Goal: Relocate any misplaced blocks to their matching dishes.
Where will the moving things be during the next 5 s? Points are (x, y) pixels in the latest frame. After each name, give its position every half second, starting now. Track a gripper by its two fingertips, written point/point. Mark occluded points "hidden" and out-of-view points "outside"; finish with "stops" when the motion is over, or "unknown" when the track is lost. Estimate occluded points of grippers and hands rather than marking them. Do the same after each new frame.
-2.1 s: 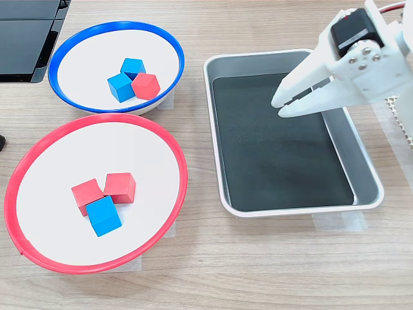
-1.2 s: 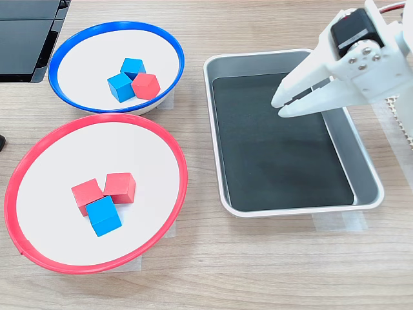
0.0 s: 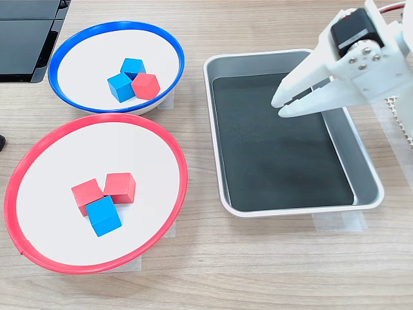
red cube: (146, 86) (146, 86) (146, 86) (146, 86) (146, 86) (146, 86) (146, 86) (146, 86) (146, 86) (147, 85) (144, 78)
gripper: (281, 106)/(281, 105) (282, 106)/(282, 106) (283, 87)/(283, 87) (222, 77)/(222, 76) (175, 84)/(175, 84) (151, 84)/(132, 71) (158, 80)/(138, 68) (157, 89)/(138, 79) (154, 92)/(136, 82) (155, 95)/(141, 87) (153, 98)/(152, 98)

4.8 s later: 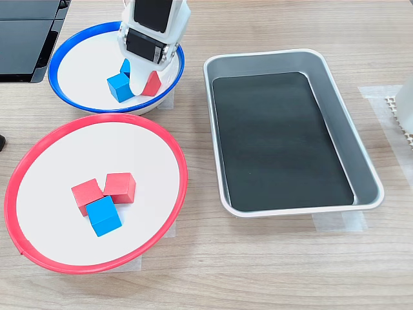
red cube: (148, 83) (136, 66) (127, 77) (142, 145) (136, 170) (135, 174) (135, 177) stops
red cube: (120, 188) (120, 188) (120, 188) (120, 188) (119, 189) (116, 189) (112, 190) stops
gripper: (153, 97)/(151, 95) (147, 92)/(147, 92) (133, 95)/(132, 94) (149, 156)/(148, 155) (147, 179)/(147, 179) (156, 185)/(154, 185) (155, 180)/(143, 175) (151, 179)/(125, 164) (165, 187)/(145, 162) (142, 190)/(131, 168) (124, 202)/(115, 180)

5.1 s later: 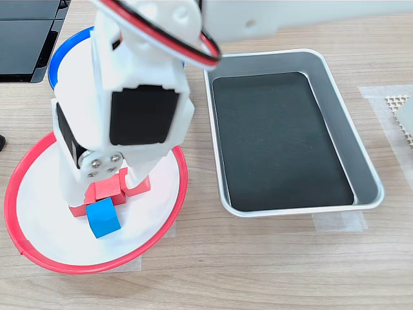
blue cube: (103, 218) (103, 218) (103, 218) (111, 217) (112, 216) (103, 187) (93, 119) (102, 74) (122, 68) (138, 65) (138, 73)
gripper: (125, 203)/(116, 181) (120, 213)/(113, 191) (126, 222)/(120, 201) (126, 225)/(122, 210) (123, 226)/(122, 221) (116, 214)/(115, 213) (104, 138)/(103, 137) (116, 87)/(116, 86) (144, 87)/(143, 86) (150, 82)/(149, 81) (157, 89)/(156, 89)

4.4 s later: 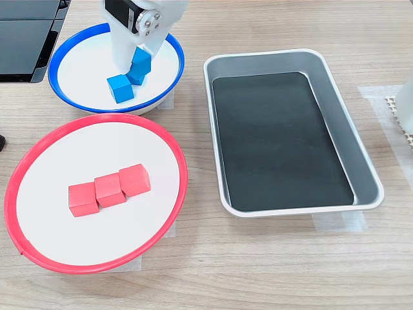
blue cube: (138, 63) (138, 72) (138, 80) (138, 87) stops
gripper: (146, 83)/(145, 82) (156, 87)/(156, 87) (158, 100)/(149, 95) (146, 94)/(132, 84) (152, 67)/(147, 59) (234, 51)/(233, 50) (267, 66)/(267, 66) (277, 106)/(277, 106) (282, 115)/(282, 114) stops

